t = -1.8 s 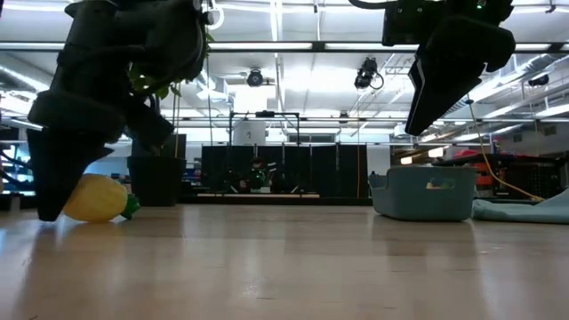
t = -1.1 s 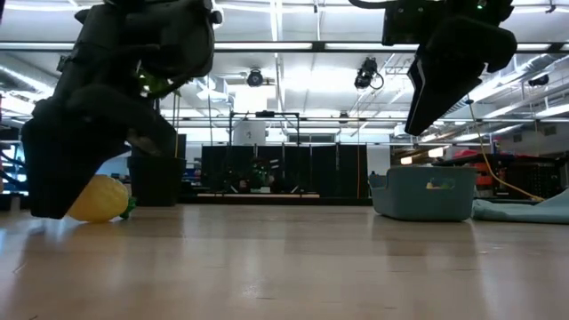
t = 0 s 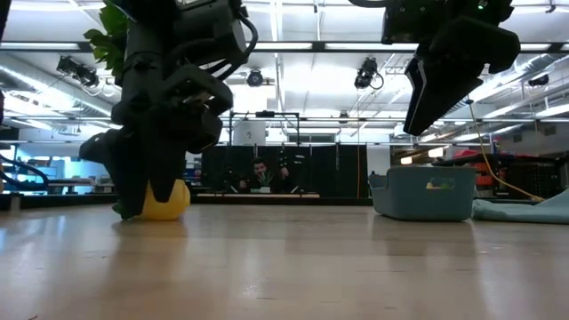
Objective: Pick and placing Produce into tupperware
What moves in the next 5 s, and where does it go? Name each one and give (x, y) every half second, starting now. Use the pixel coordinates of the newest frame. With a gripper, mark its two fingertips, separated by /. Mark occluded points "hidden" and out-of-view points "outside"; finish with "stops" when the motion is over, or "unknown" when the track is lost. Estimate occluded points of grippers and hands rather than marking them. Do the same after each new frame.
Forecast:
yellow plush lemon with green leaves: (156, 199) (156, 199) (156, 199) (156, 199) (156, 199) (153, 199) (150, 198) (174, 178) (292, 114) (371, 89) (406, 139)
robot's left gripper: (136, 215)/(162, 202) (209, 181)/(232, 152) (268, 114)/(278, 91) (157, 142)/(140, 134) (159, 174)/(140, 172) (180, 177)/(163, 176) (170, 210)/(150, 212) (176, 203)/(162, 204) (313, 121)/(317, 112) (377, 93)/(387, 85) (412, 149)/(427, 141)
robot's right gripper: (413, 133)/(408, 132) (411, 133)/(406, 131) (411, 133)/(406, 131) (409, 132)/(404, 130) (407, 131)/(403, 129) (407, 131)/(403, 129) (406, 131)/(402, 128) (405, 131)/(401, 128) (437, 116)/(436, 109) (443, 54)/(453, 56) (441, 55)/(451, 56)

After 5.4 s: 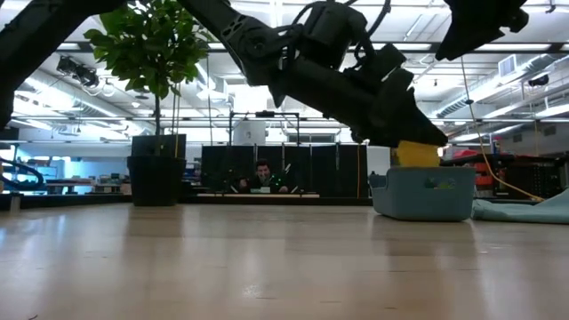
yellow plush lemon with green leaves: (417, 156) (393, 171) stops
green plush vegetable: hidden hidden hidden hidden hidden hidden hidden hidden hidden (208, 124) (328, 82)
robot's left gripper: (428, 146)/(445, 141) (437, 110)/(458, 95) (389, 77)/(402, 50) (180, 10)/outside outside outside outside outside outside (119, 185)/(78, 192) (346, 89)/(354, 89)
robot's right gripper: (438, 59)/(448, 58) (437, 63)/(446, 62) (439, 69)/(447, 71) (386, 54)/(392, 60) (374, 80)/(383, 84) (376, 78)/(384, 82) (375, 78)/(383, 81) (375, 78)/(382, 80) (375, 78)/(382, 81) (393, 36)/(399, 39) (435, 9)/(439, 16)

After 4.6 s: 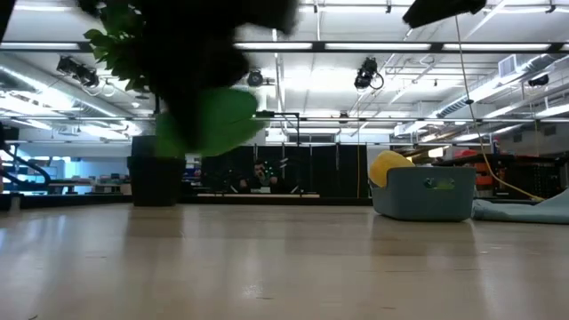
green plush vegetable: (208, 124) (357, 72) (398, 122) (408, 147) (418, 171) (421, 181) stops
robot's left gripper: (206, 153)/(182, 157) (359, 87)/(369, 85) (400, 131)/(410, 133) (411, 161)/(424, 166) (430, 95)/(447, 94) outside outside outside (115, 43)/(117, 32) (131, 51)/(129, 37) (146, 86)/(145, 75)
robot's right gripper: (403, 24)/(408, 28) (438, 10)/(441, 17) (435, 17)/(438, 23) (433, 21)/(437, 27) (432, 26)/(435, 32) (454, 19)/(451, 27) (484, 10)/(482, 21) (483, 37)/(484, 46) (471, 48)/(473, 56) (457, 94)/(461, 101) (457, 102)/(460, 108)

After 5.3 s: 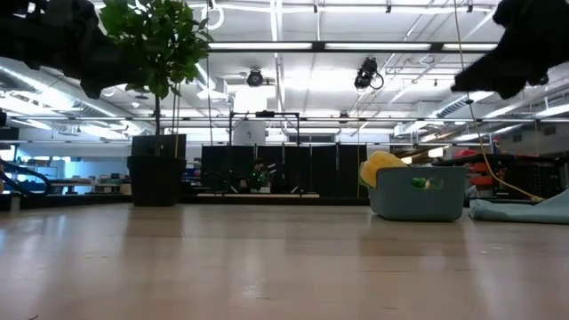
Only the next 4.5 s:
robot's right gripper: (455, 85)/(452, 93) (467, 75)/(452, 88) (457, 103)/(446, 112) (454, 84)/(445, 94) stops

